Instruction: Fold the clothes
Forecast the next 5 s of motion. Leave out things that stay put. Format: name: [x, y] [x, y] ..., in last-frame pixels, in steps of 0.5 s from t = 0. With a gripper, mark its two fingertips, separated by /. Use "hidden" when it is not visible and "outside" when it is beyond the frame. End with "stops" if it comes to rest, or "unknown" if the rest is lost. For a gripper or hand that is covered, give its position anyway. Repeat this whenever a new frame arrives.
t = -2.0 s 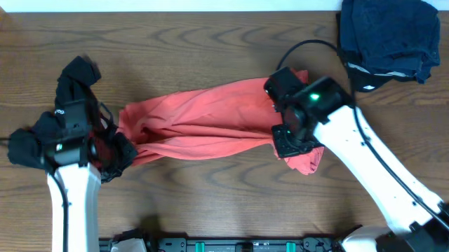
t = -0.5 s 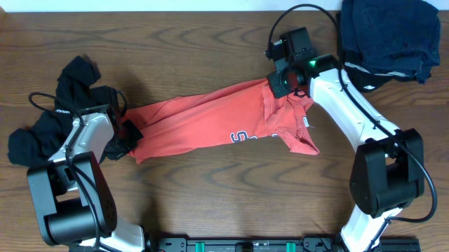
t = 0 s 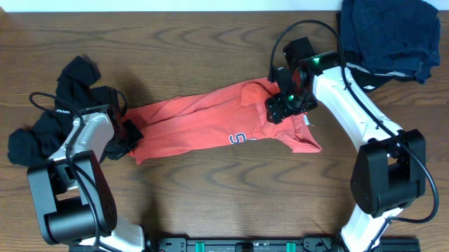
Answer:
robot's left gripper: [130, 147]/[131, 147] [130, 147]/[131, 147] [130, 147]/[131, 147] [130, 147]/[131, 147] [130, 147]/[131, 147] [130, 147]/[131, 147] [130, 147]/[130, 146] [128, 146]/[131, 143] [127, 146]/[132, 143] [110, 147]/[139, 129] [119, 139]/[148, 126]
robot's right gripper: [269, 119]/[291, 111] [262, 132]/[278, 123] [266, 133]/[279, 128] [266, 125]/[272, 123] [278, 120]/[278, 120] [287, 87]/[287, 87] [295, 83]/[304, 82] [294, 88]/[324, 86] [293, 92]/[317, 90] [290, 81]/[290, 81] [284, 98]/[284, 98]

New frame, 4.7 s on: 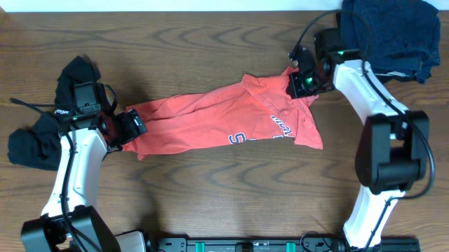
red t-shirt: [227, 116] [227, 116] [227, 116] [225, 116] [222, 117] [221, 117] [221, 117] [222, 117] [221, 117] [218, 117] [217, 117]
robot's left gripper: [111, 142]/[141, 126] [124, 140]/[152, 127] [128, 134]/[151, 124] [136, 127]/[139, 126] [109, 140]/[133, 129] [87, 146]/[111, 130] [109, 136]/[130, 123] [116, 139]/[138, 129] [103, 146]/[129, 133] [89, 148]/[116, 131] [68, 160]/[94, 138]

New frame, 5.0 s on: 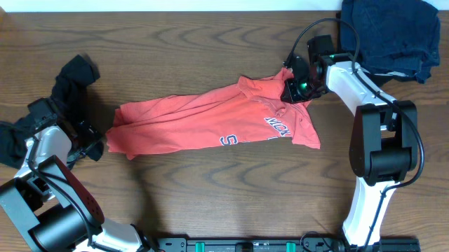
red t-shirt: [217, 117] [217, 117] [217, 117] [218, 117] [219, 117] [220, 117] [215, 118] [205, 119] [218, 118] [232, 117] [233, 117]
robot's left gripper: [68, 160]/[94, 138] [60, 150]/[88, 126] [92, 129]/[121, 116] [112, 131]/[137, 123] [116, 125]/[141, 119] [134, 124]/[138, 124] [126, 124]/[127, 124] [109, 117]/[109, 117] [155, 100]/[155, 100] [199, 109]/[207, 109] [196, 97]/[217, 99]
robot's right gripper: [282, 98]/[285, 98] [282, 99]/[285, 98] [281, 99]/[286, 98] [281, 98]/[286, 97] [280, 97]/[287, 96] [280, 97]/[286, 96] [279, 99]/[285, 98] [271, 102]/[276, 101] [264, 105]/[268, 105] stops

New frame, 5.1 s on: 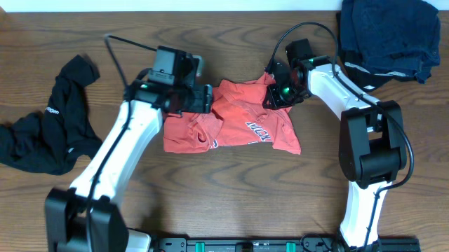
robot's left gripper: [190, 96]/[212, 99] [191, 125]/[191, 125] [195, 128]/[196, 128] [217, 111]/[218, 111] [181, 115]/[181, 115] [168, 120]/[169, 120] [167, 120]/[168, 119] [167, 123]/[168, 123] [173, 126]/[174, 126] [169, 128]/[170, 128] [173, 126]/[173, 125]
robot's right gripper: [264, 105]/[269, 105] [264, 106]/[269, 105] [264, 106]/[270, 105] [264, 106]/[270, 105] [264, 105]/[274, 104] [274, 103]/[291, 99] [276, 106]/[295, 102] [273, 104]/[285, 101] [272, 104]/[274, 103] [266, 106]/[267, 106] [283, 92]/[283, 92]

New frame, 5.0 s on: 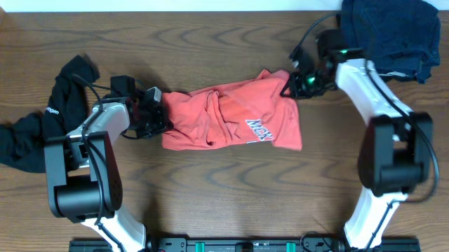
red t-shirt: [234, 114] [229, 110] [210, 118] [207, 118] [204, 119] stops
robot's left gripper: [173, 126]/[173, 125] [179, 126]/[179, 126] [179, 126]/[179, 126] [179, 126]/[179, 126] [161, 119]/[167, 117] [118, 111]/[126, 104] [108, 114]/[116, 106] stops
robot's right gripper: [283, 92]/[283, 92] [244, 85]/[244, 84] [192, 102]/[192, 102] [179, 121]/[179, 121] [178, 121]/[178, 121] [173, 131]/[185, 118] [211, 95]/[230, 82] [218, 109]/[228, 88] [215, 105]/[221, 86] [217, 98]/[217, 98] [207, 94]/[207, 94]

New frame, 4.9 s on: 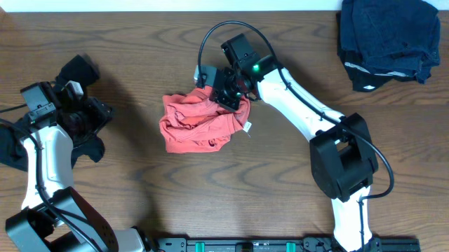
red t-shirt: [203, 120] [198, 120] [198, 120] [197, 120] [197, 120] [195, 123] [192, 126] [190, 130] stops
robot's right gripper: [210, 98]/[210, 98] [180, 85]/[180, 85] [164, 107]/[168, 92] [198, 126]/[205, 104] [200, 137]/[203, 116] [198, 138]/[198, 138] [177, 174]/[179, 154] [195, 124]/[209, 110] [215, 123]/[228, 119] [220, 126]/[229, 124] [224, 125]/[231, 124]

